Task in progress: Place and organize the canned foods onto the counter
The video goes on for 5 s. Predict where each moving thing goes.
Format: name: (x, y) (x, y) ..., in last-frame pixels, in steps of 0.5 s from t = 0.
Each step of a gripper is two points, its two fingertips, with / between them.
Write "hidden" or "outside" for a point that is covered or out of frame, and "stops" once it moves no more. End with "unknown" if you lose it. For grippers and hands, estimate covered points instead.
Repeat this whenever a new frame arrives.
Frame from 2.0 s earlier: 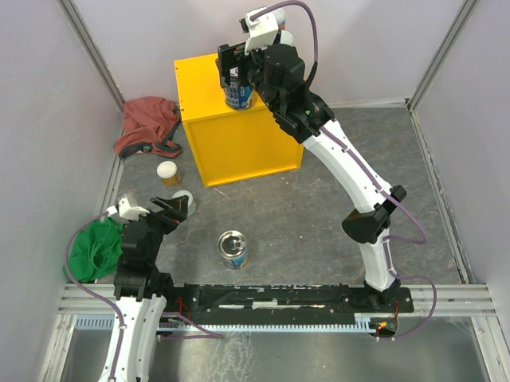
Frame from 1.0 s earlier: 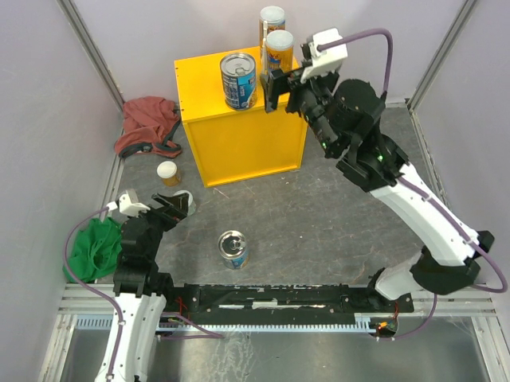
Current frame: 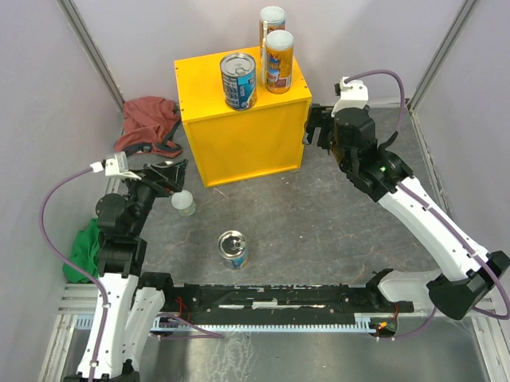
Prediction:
blue-labelled soup can: (239, 81) (239, 81) (239, 81) (239, 81) (240, 79) (241, 70) (241, 60) (239, 52) stops
robot's left gripper: (166, 162)/(186, 159) (164, 115)/(189, 119) (216, 94)/(240, 111) (225, 85)/(251, 99) (223, 80)/(251, 89) (225, 71)/(254, 77) (227, 61)/(256, 66) (221, 54)/(250, 57) (227, 49)/(254, 55) (224, 50)/(254, 54) (221, 49)/(250, 51)

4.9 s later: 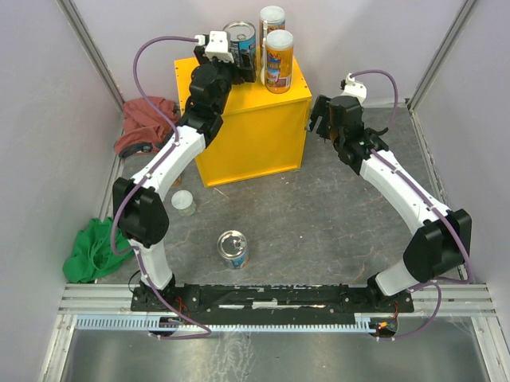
robot's left gripper: (222, 50)/(252, 52) (219, 44)/(249, 46) (193, 85)/(224, 86) (189, 132)/(218, 132) (182, 144)/(210, 141) (178, 149)/(206, 144) (179, 152)/(206, 147) (178, 153)/(205, 148) (181, 158)/(207, 152) (182, 162)/(208, 156) (181, 163)/(207, 156)
robot's right gripper: (310, 119)/(335, 125) (311, 121)/(337, 126) (283, 170)/(311, 161) (262, 241)/(282, 217) (247, 262)/(263, 236) (237, 265)/(253, 239) (232, 262)/(248, 237) (230, 261)/(245, 237) (229, 258)/(243, 235) (228, 255)/(241, 233) (233, 253)/(248, 232)

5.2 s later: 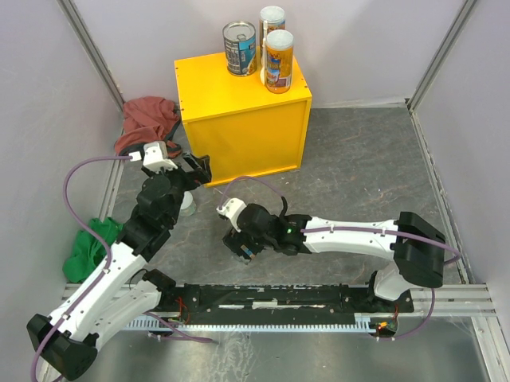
blue-labelled soup can: (241, 245) (250, 242) (250, 230) (246, 208) (243, 165) (242, 179) (224, 192) (216, 204) (210, 210) (206, 216) (203, 223)
robot's left gripper: (180, 162)/(206, 155) (180, 164)/(206, 157) (180, 164)/(206, 157) (181, 164)/(206, 157) (180, 165)/(206, 157) (180, 165)/(206, 158) (183, 170)/(208, 163) (192, 183)/(215, 174) (184, 202)/(199, 182) (180, 210)/(192, 188) (169, 218)/(174, 194)
robot's right gripper: (237, 252)/(252, 230) (244, 248)/(259, 226) (242, 234)/(259, 213) (238, 205)/(257, 184) (234, 162)/(257, 142) (225, 127)/(245, 112) (257, 129)/(257, 129) (249, 185)/(269, 171) (224, 191)/(241, 176) (209, 210)/(224, 194) (197, 215)/(212, 198)

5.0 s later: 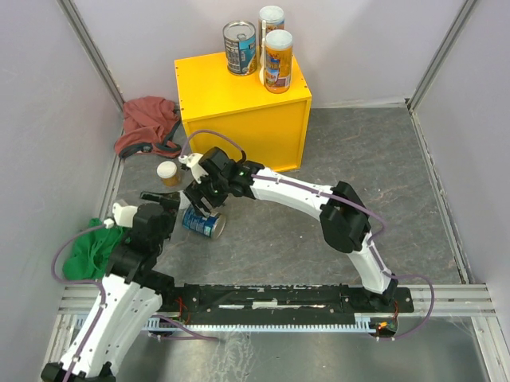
blue-labelled soup can: (203, 223) (200, 228) (198, 231) (194, 233) (192, 235) (194, 236) (220, 234) (238, 225) (246, 220) (253, 217) (254, 214)
robot's left gripper: (170, 218)/(176, 193) (159, 229)/(160, 204) (155, 231)/(155, 206) (154, 233)/(153, 208) (154, 234)/(154, 209) (154, 233)/(153, 209) (154, 231)/(153, 207) (157, 226)/(156, 202) (159, 223)/(157, 199) (157, 219)/(160, 196) (157, 218)/(161, 196)
robot's right gripper: (198, 214)/(212, 198) (189, 226)/(202, 208) (183, 233)/(197, 215) (179, 237)/(193, 218) (178, 237)/(193, 220) (180, 237)/(195, 220) (206, 233)/(223, 216) (225, 221)/(243, 205) (238, 221)/(256, 206) (251, 221)/(270, 207) (247, 218)/(268, 204)

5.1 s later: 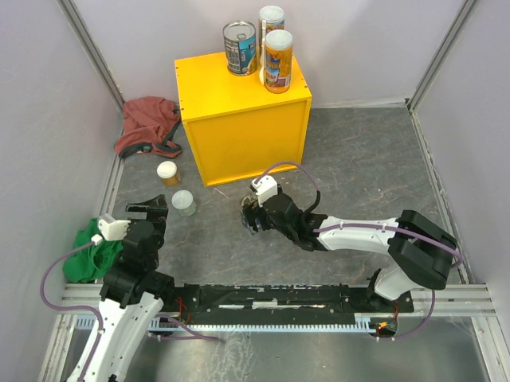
blue-labelled soup can: (253, 213) (249, 210) (244, 208) (243, 206) (238, 204) (236, 203) (242, 208) (242, 197) (241, 175) (230, 119) (232, 94)
robot's right gripper: (246, 217)/(267, 203) (237, 216)/(259, 202) (233, 212)/(254, 198) (231, 210)/(253, 196) (224, 206)/(247, 192) (223, 201)/(244, 189) (230, 209)/(251, 194) (233, 208)/(254, 191) (229, 184)/(253, 164) (214, 125)/(245, 103) (215, 92)/(247, 75)

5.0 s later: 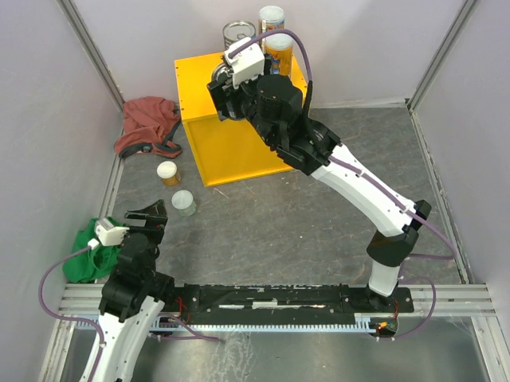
blue-labelled soup can: (232, 92) (241, 76) (246, 77) (245, 78) (244, 79) (244, 81) (238, 84) stops
robot's right gripper: (214, 89)/(246, 72) (224, 68)/(256, 54) (231, 70)/(262, 61) (229, 71)/(259, 62) (229, 71)/(261, 62) (225, 68)/(258, 59) (218, 51)/(255, 41) (212, 55)/(248, 40) (220, 86)/(227, 82) (230, 87)/(236, 85) (231, 89)/(237, 87)

